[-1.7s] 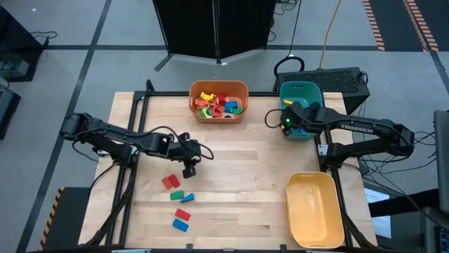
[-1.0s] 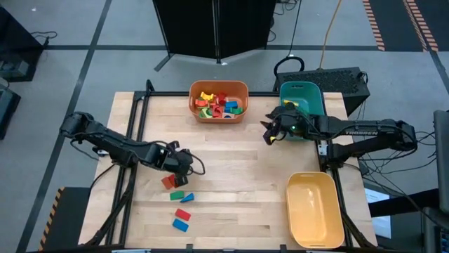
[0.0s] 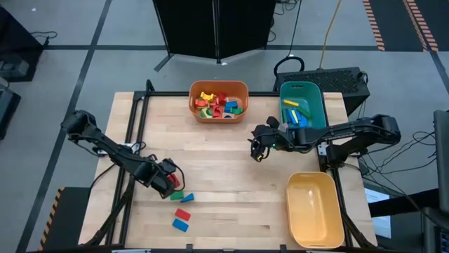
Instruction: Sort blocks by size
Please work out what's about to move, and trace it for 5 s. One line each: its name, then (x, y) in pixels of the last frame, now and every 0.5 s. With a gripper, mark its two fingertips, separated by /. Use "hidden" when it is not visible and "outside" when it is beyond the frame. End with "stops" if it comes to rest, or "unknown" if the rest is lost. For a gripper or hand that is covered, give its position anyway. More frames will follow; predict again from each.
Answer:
orange-red block: hidden hidden hidden (185, 169) (198, 157) (215, 151) (227, 150) (231, 150) (232, 152) (250, 155) (278, 174)
red wedge block: (174, 181) (174, 181) (177, 179) (182, 176) stops
robot's left gripper: (164, 174)/(168, 180) (163, 177)/(165, 182) (167, 180)/(167, 181) (181, 167)/(181, 168) (193, 155)/(194, 156) (211, 150)/(211, 150) (224, 149)/(224, 149) (226, 149)/(226, 149) (227, 151)/(227, 152) (215, 154)/(215, 161) (202, 163)/(203, 171)
robot's right gripper: (248, 139)/(251, 133) (247, 139)/(250, 132) (244, 143)/(247, 137) (231, 161)/(231, 153) (227, 159)/(228, 151) (228, 162)/(229, 147) (229, 157)/(233, 141) (230, 153)/(232, 145) (231, 155)/(232, 149) (250, 158)/(250, 152) (279, 178)/(278, 172)

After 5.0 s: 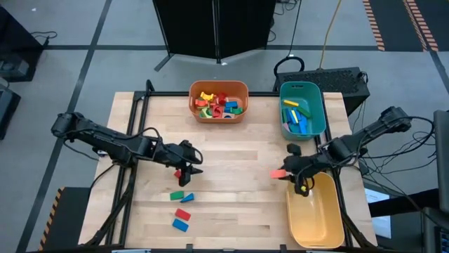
orange-red block: (278, 174) (291, 190) (299, 200) (301, 200) (303, 200) (303, 200) (303, 200) hidden hidden (303, 200) (303, 200)
red wedge block: (181, 176) (181, 176) (181, 176) (181, 176) (181, 176) (181, 176) (183, 175) (189, 173) (195, 170) (203, 169) (214, 171)
robot's left gripper: (202, 163)/(203, 171) (200, 162)/(201, 170) (193, 163)/(194, 171) (192, 165)/(192, 173) (185, 171)/(182, 179) (181, 170)/(177, 177) (180, 168)/(177, 176) (181, 168)/(180, 175) (194, 168)/(194, 173) (203, 165)/(203, 169) (212, 169)/(211, 174)
robot's right gripper: (279, 178)/(278, 172) (299, 200)/(299, 195) (305, 204)/(305, 198) (306, 203)/(308, 194) (300, 199)/(302, 191) (291, 206)/(291, 199) (289, 205)/(290, 198) (282, 204)/(282, 196) (269, 193)/(268, 184) (249, 177)/(248, 169) (231, 175)/(229, 168)

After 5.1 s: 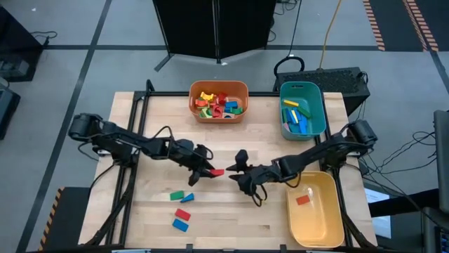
red wedge block: (217, 172) (227, 178) (229, 179) (229, 176) (239, 177) (267, 183) (286, 193) hidden hidden (294, 199) hidden
robot's left gripper: (215, 170)/(214, 175) (225, 176)/(224, 181) (227, 176)/(226, 181) (227, 174)/(226, 180) (227, 169)/(225, 177) (216, 167)/(216, 176) (209, 171)/(209, 181) (204, 177)/(203, 188) (205, 184)/(203, 194) (185, 184)/(185, 194) (180, 189)/(180, 200)
robot's right gripper: (229, 176)/(227, 169) (227, 179)/(225, 174) (227, 178)/(227, 176) (229, 175)/(229, 173) (239, 177)/(239, 175) (267, 184)/(266, 182) (294, 200)/(293, 198) (300, 204)/(300, 202) (301, 203)/(302, 198) (302, 202)/(303, 196) (287, 200)/(288, 193)

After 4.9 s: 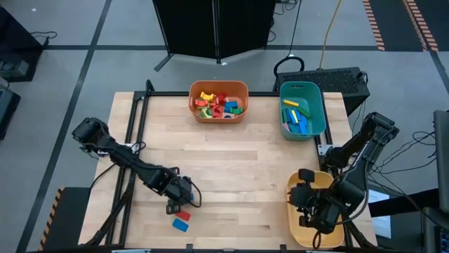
green wedge block: hidden hidden hidden hidden hidden (213, 178) (217, 180) (222, 181) (226, 181) (235, 181) (263, 182)
robot's left gripper: (181, 189)/(181, 200) (177, 189)/(177, 199) (178, 190)/(179, 197) (185, 186)/(185, 192) (207, 181)/(206, 186) (214, 177)/(212, 182) (217, 178)/(216, 183) (221, 180)/(219, 184) (223, 179)/(220, 185) (217, 175)/(214, 184) (207, 181)/(206, 192)
robot's right gripper: (288, 201)/(288, 194) (285, 197)/(285, 190) (279, 192)/(280, 185) (265, 187)/(265, 181) (248, 183)/(247, 178) (228, 181)/(225, 177) (222, 183)/(216, 172) (220, 185)/(217, 179) (220, 184)/(218, 180) (234, 181)/(232, 177) (265, 184)/(263, 178)

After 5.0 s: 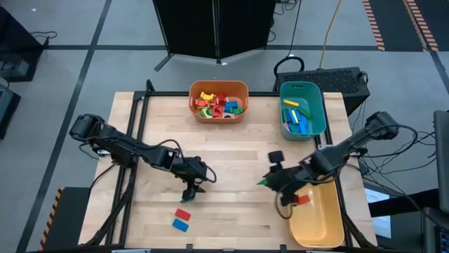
green wedge block: (263, 182) hidden hidden hidden (295, 216) stops
blue wedge block: (188, 198) hidden hidden hidden (189, 197) (196, 194) (203, 190) (210, 186) (217, 185) (220, 182) (221, 179)
robot's left gripper: (207, 181)/(206, 192) (200, 187)/(200, 198) (200, 187)/(200, 199) (189, 189)/(190, 200) (188, 190)/(189, 201) (188, 192)/(190, 201) (194, 193)/(194, 195) (211, 189)/(211, 191) (218, 186)/(218, 188) (220, 185)/(220, 187) (221, 181)/(221, 183)
robot's right gripper: (265, 184)/(263, 178) (294, 197)/(293, 192) (300, 205)/(300, 199) (300, 206)/(301, 197) (299, 205)/(300, 196) (297, 209)/(297, 202) (290, 219)/(288, 212) (273, 202)/(271, 196) (256, 191)/(255, 186) (243, 186)/(241, 181) (232, 182)/(229, 172)

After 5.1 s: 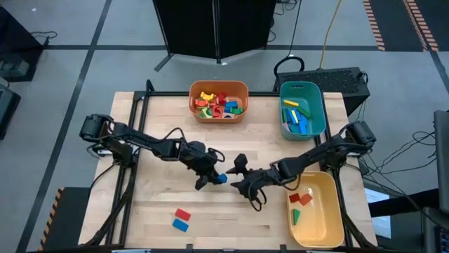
blue wedge block: (221, 179) (222, 176) (224, 174) (223, 175) (236, 173) (266, 186) (297, 200) (300, 209) hidden hidden (299, 204)
robot's left gripper: (221, 181)/(221, 182) (222, 178)/(221, 180) (224, 174)/(224, 176) (228, 169)/(227, 174) (220, 169)/(219, 176) (207, 171)/(207, 180) (203, 182)/(203, 191) (199, 184)/(199, 194) (196, 186)/(196, 195) (188, 190)/(187, 199) (182, 204)/(180, 214)
robot's right gripper: (231, 183)/(227, 172) (226, 181)/(221, 171) (224, 177)/(221, 170) (225, 177)/(222, 172) (237, 175)/(235, 169) (267, 187)/(265, 180) (299, 203)/(297, 197) (305, 214)/(304, 208) (302, 213)/(302, 203) (301, 217)/(300, 207) (289, 212)/(287, 203)

